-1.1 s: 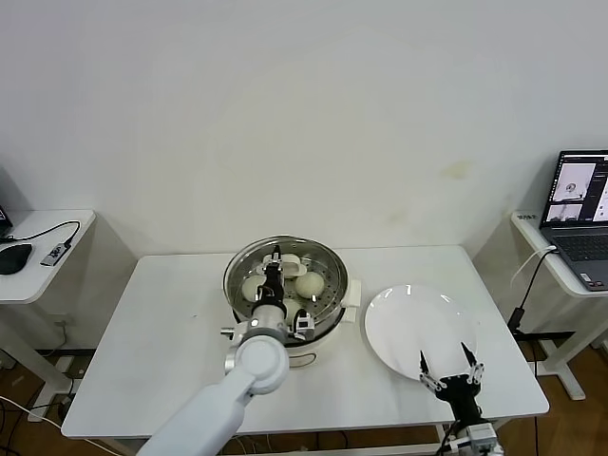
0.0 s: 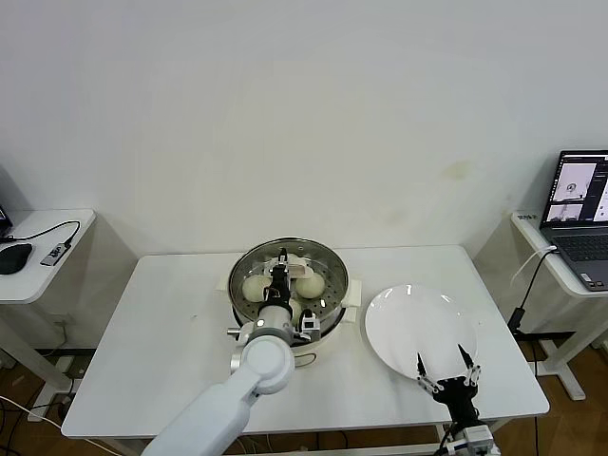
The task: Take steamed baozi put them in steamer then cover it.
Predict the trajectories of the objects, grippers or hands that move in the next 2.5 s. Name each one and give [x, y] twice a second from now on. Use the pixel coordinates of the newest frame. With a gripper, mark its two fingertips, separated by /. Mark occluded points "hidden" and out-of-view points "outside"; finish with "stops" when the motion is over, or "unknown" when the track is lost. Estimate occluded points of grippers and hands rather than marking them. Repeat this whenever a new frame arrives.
robot's left gripper: [286, 247]/[286, 249] [281, 238]/[284, 253] [266, 251]/[279, 279] [210, 302]/[250, 321] [152, 371]/[198, 373] [135, 393]/[180, 393]
robot's right gripper: [455, 343]/[416, 351] [452, 344]/[413, 352] [449, 345]/[411, 354] [435, 346]/[397, 357] [429, 367]/[392, 379] [425, 375]/[388, 389]

